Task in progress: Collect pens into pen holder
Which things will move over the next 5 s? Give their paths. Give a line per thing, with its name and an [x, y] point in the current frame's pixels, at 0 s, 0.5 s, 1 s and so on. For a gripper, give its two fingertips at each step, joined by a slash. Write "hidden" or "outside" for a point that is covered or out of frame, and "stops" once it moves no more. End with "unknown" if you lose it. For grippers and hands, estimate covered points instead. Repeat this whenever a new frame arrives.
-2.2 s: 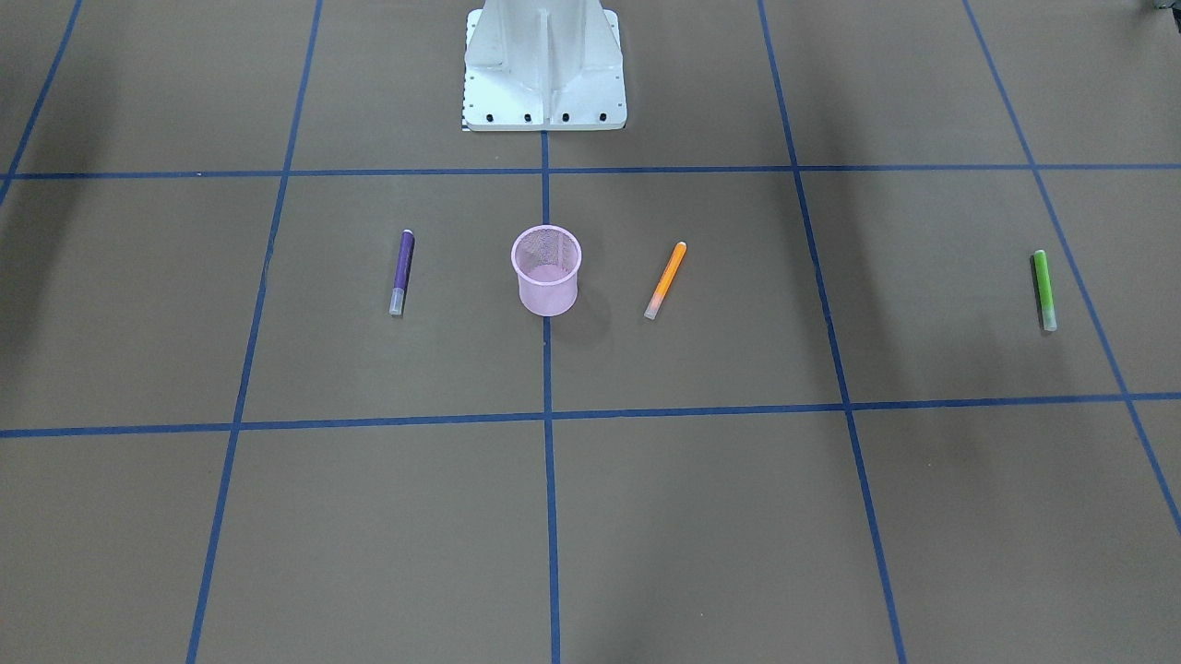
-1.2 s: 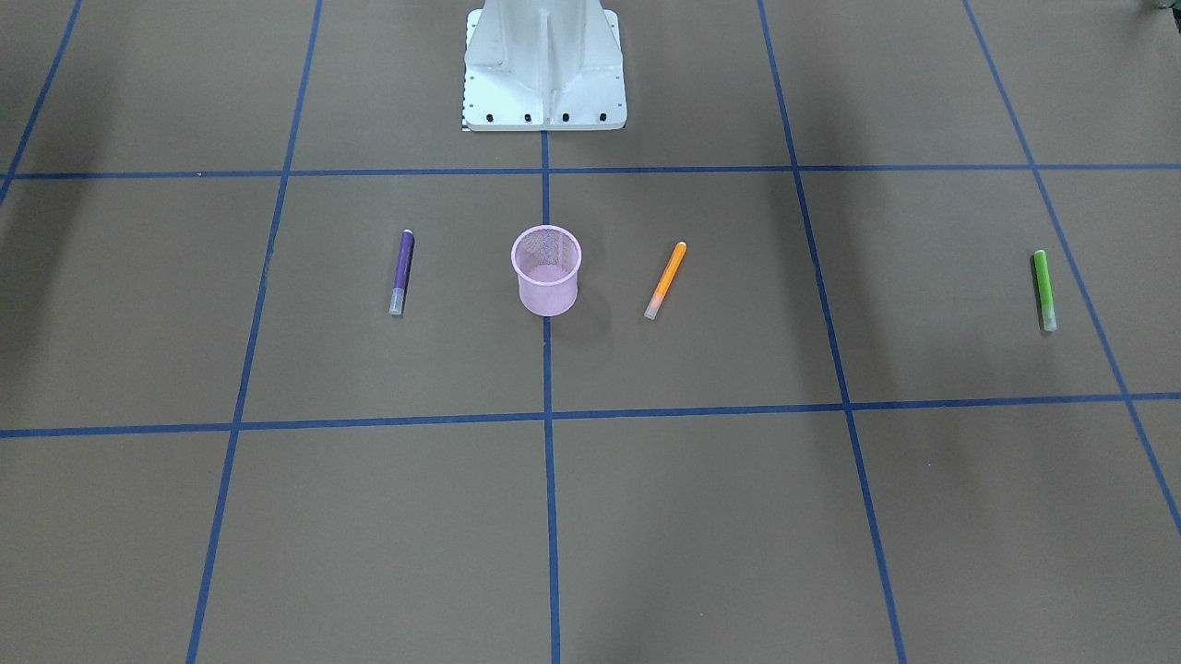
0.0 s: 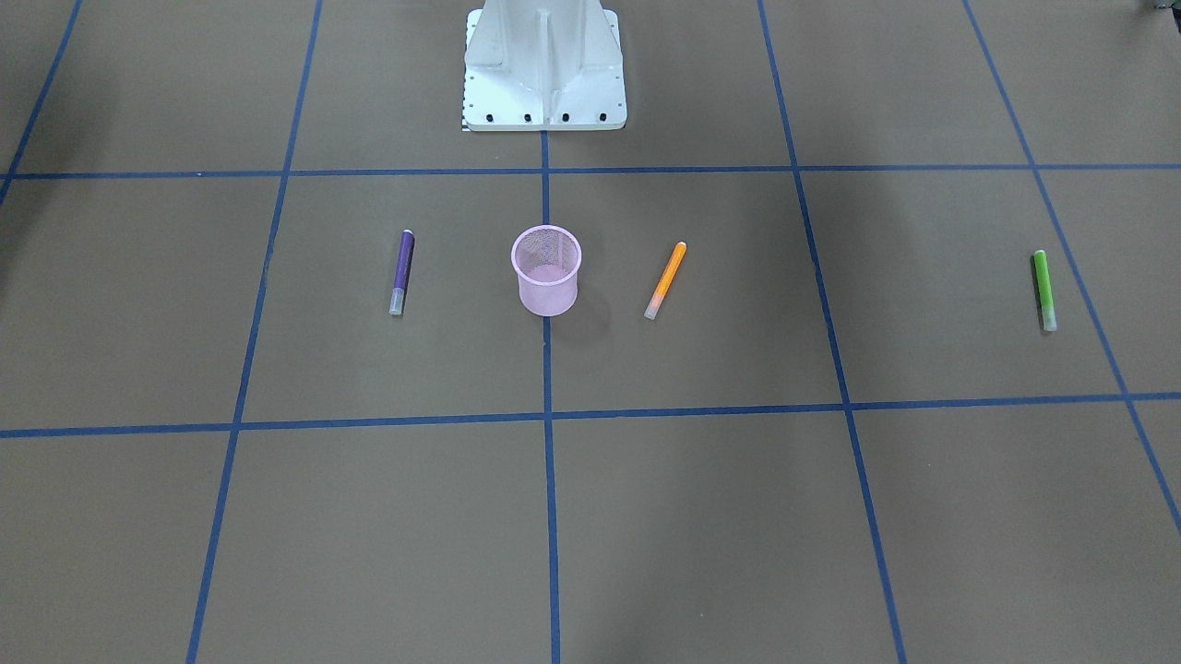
robot's left gripper: outside outside outside outside outside outside outside outside outside outside outside/[1121, 202]
robot's right gripper: outside outside outside outside outside outside outside outside outside outside [102, 334]/[88, 345]

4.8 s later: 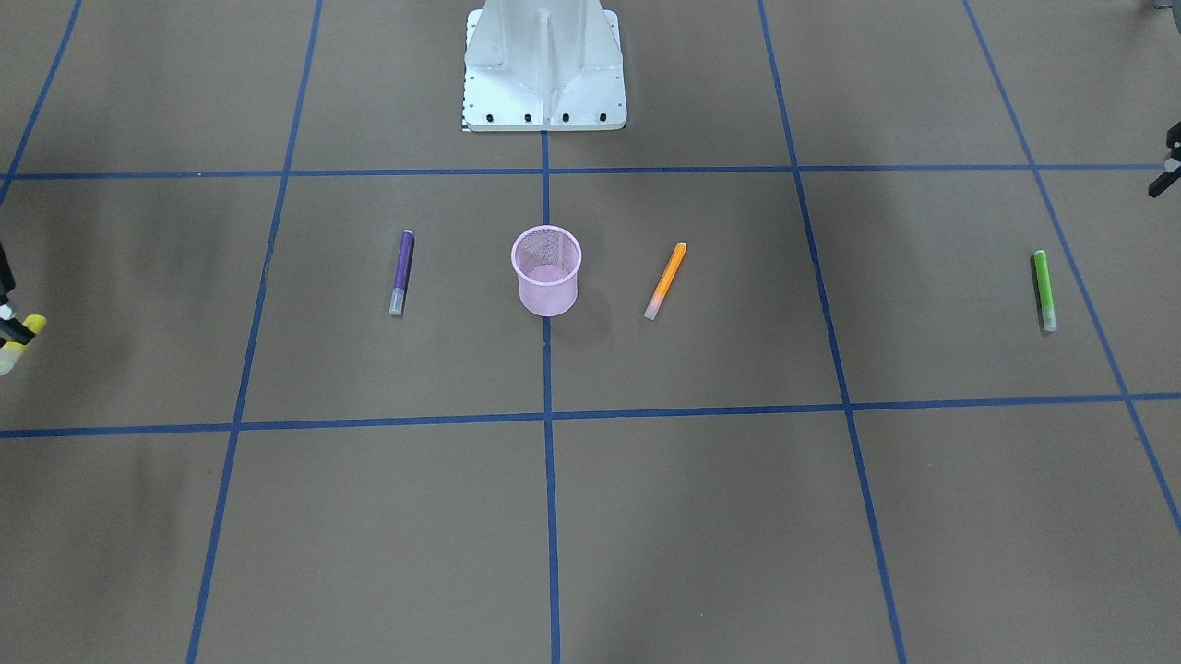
yellow pen: [18, 345] [202, 307] [386, 269] [491, 254] [522, 261] [546, 269] stops
robot's left gripper: outside/[1151, 196] [1148, 266]/[1074, 217] [1127, 299]/[1057, 253] [1128, 304]/[1058, 259] [1127, 304]/[1058, 259] [1127, 304]/[1059, 259] [1132, 306]/[1065, 264] [1165, 296]/[1097, 268] [1158, 301]/[1094, 283] [1104, 305]/[1045, 290] [1072, 305]/[1037, 296]
robot's right gripper: [32, 344]/[17, 354] [252, 319]/[239, 330] [446, 272]/[435, 283] [534, 251]/[522, 260] [554, 238]/[541, 247] [570, 211]/[509, 251] [527, 256]/[455, 292] [306, 331]/[220, 350] [28, 336]/outside outside outside

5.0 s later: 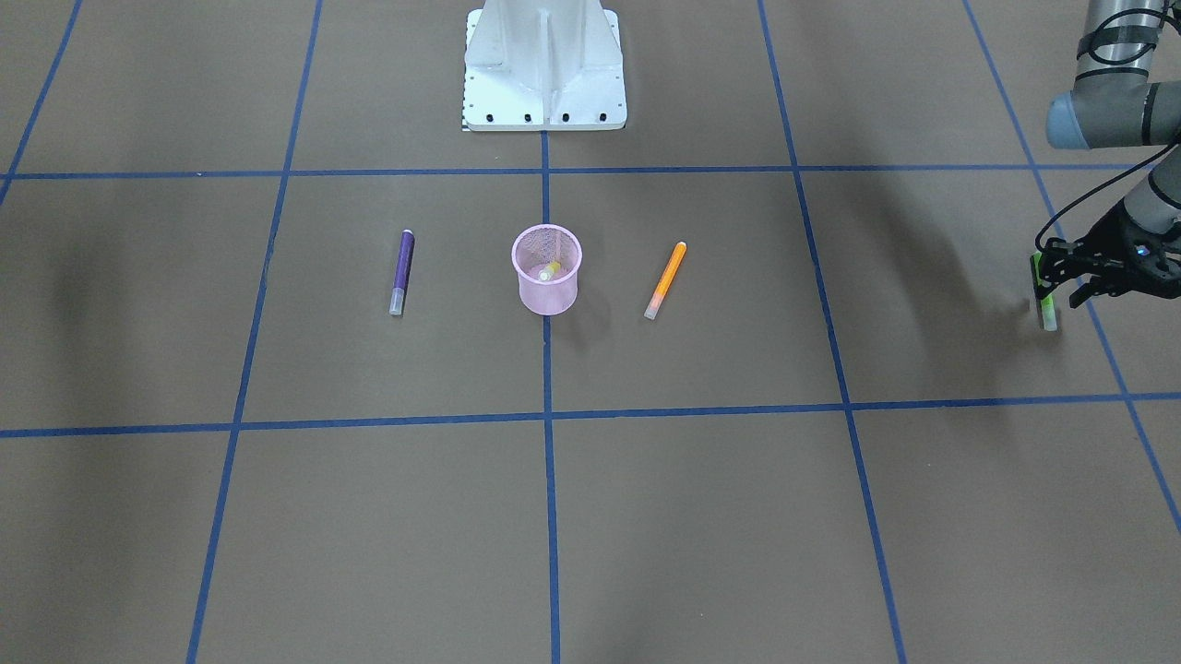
green pen: [1044, 291] [1044, 291] [1044, 291] [1021, 297] [976, 309] [849, 290] [667, 250] [552, 228] [550, 256] [545, 270] [543, 273]
robot's left gripper: [1074, 305]/[1036, 295] [1064, 305]/[1038, 298] [1054, 304]/[1029, 296] [1041, 304]/[1030, 300] [1003, 321]/[992, 315] [843, 320]/[833, 310] [658, 271]/[650, 259] [540, 236]/[532, 224] [519, 242]/[511, 229] [540, 257]/[503, 203] [580, 255]/[534, 196]

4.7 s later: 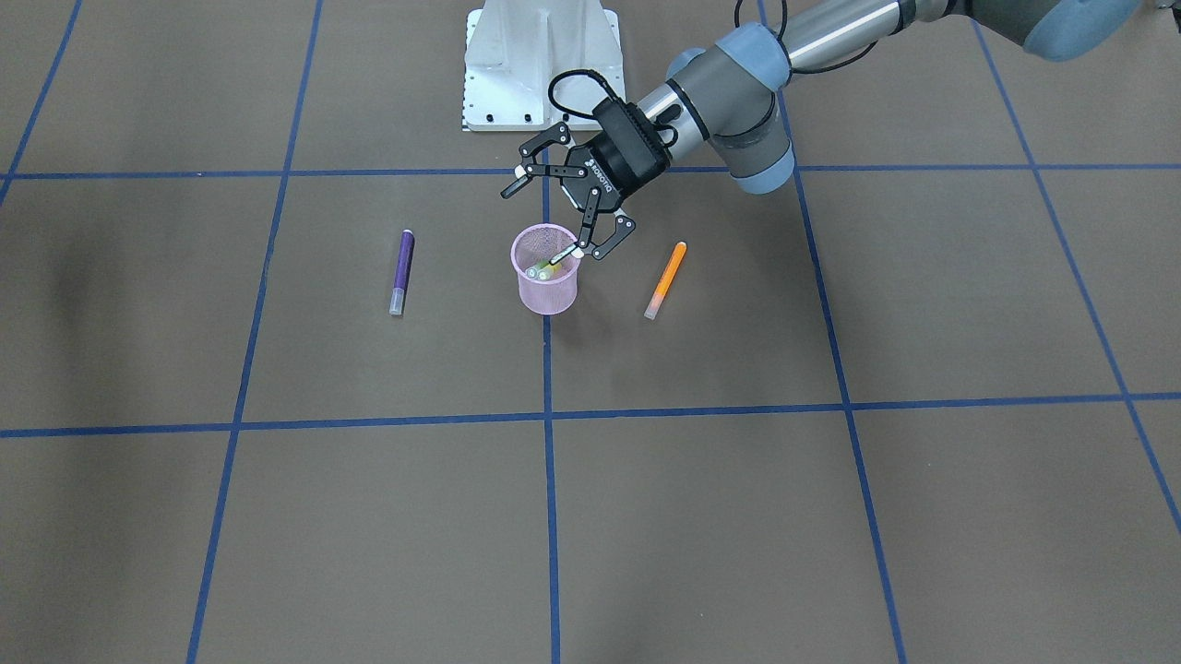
robot's left gripper: [548, 260]/[505, 199] [607, 243]/[558, 187] [668, 207]/[605, 169] [724, 226]/[653, 198] stops
robot's right gripper: outside outside [103, 278]/[15, 294] [260, 273]/[185, 277] [359, 268]/[294, 262] [397, 273]/[336, 267] [415, 272]/[364, 268] [412, 276]/[372, 272] [408, 278]/[380, 276] [408, 278]/[389, 277] [406, 278]/[394, 277]

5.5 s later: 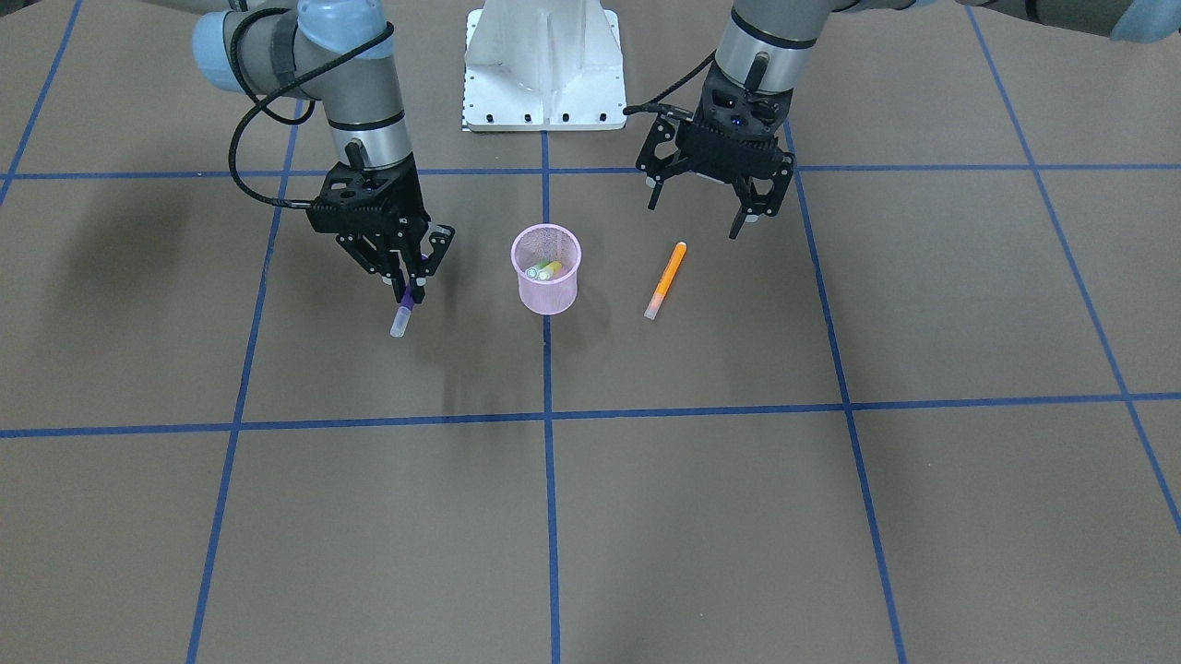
purple pen: [408, 299] [443, 283] [477, 264] [511, 243] [542, 226] [548, 229] [554, 232] [556, 240] [554, 256] [552, 272] [552, 273]
robot's left gripper: [729, 234]/[656, 207] [741, 249]/[670, 219] [769, 276]/[697, 244] [774, 280]/[702, 248] [774, 280]/[703, 248] [775, 281]/[703, 249] [776, 280]/[704, 248] [776, 280]/[705, 248] [778, 280]/[707, 249] [783, 285]/[714, 256] [738, 305]/[674, 281]
robot's right gripper: [418, 300]/[405, 300] [450, 299]/[436, 299] [487, 262]/[473, 262] [522, 244]/[508, 248] [553, 223]/[541, 230] [557, 217]/[546, 225] [561, 231]/[549, 239] [577, 235]/[556, 249] [591, 217]/[532, 253] [549, 274]/[481, 311] [421, 349]/[345, 373]

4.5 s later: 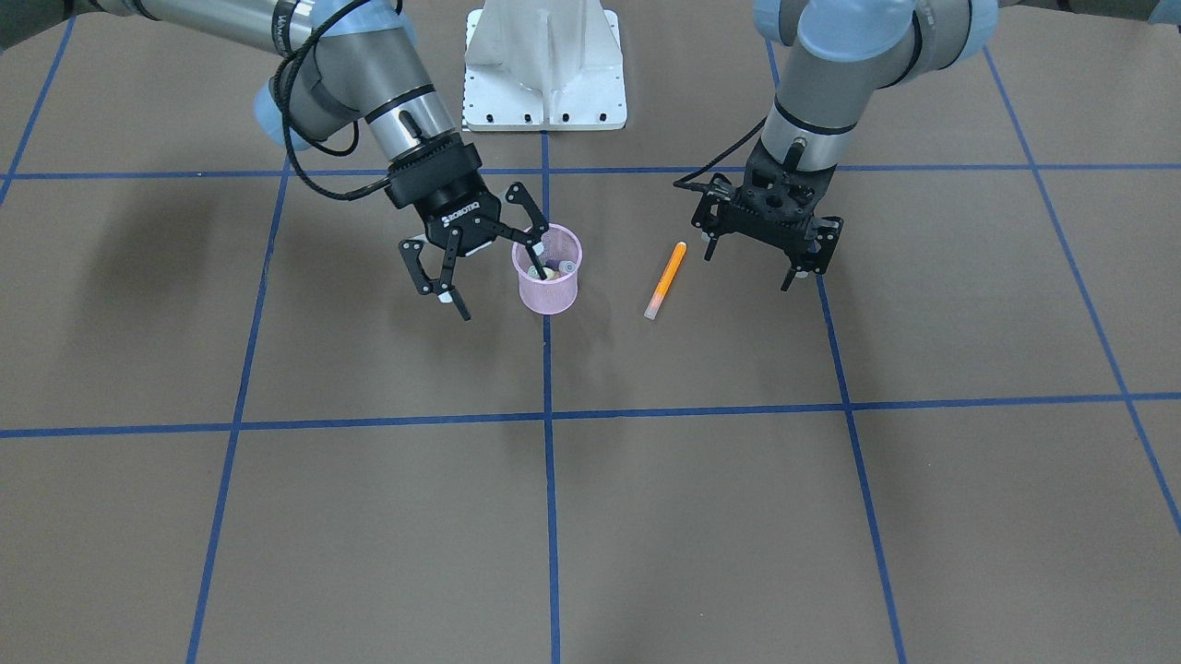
robot's left gripper: [780, 286]/[711, 258] [735, 306]/[672, 283] [707, 295]/[647, 275] [684, 285]/[638, 269] [677, 286]/[644, 274] [672, 287]/[646, 278] stops
robot's right gripper: [541, 281]/[472, 318] [406, 355]/[330, 376] [254, 377]/[171, 392] [172, 374]/[86, 393] [140, 375]/[52, 393] stops

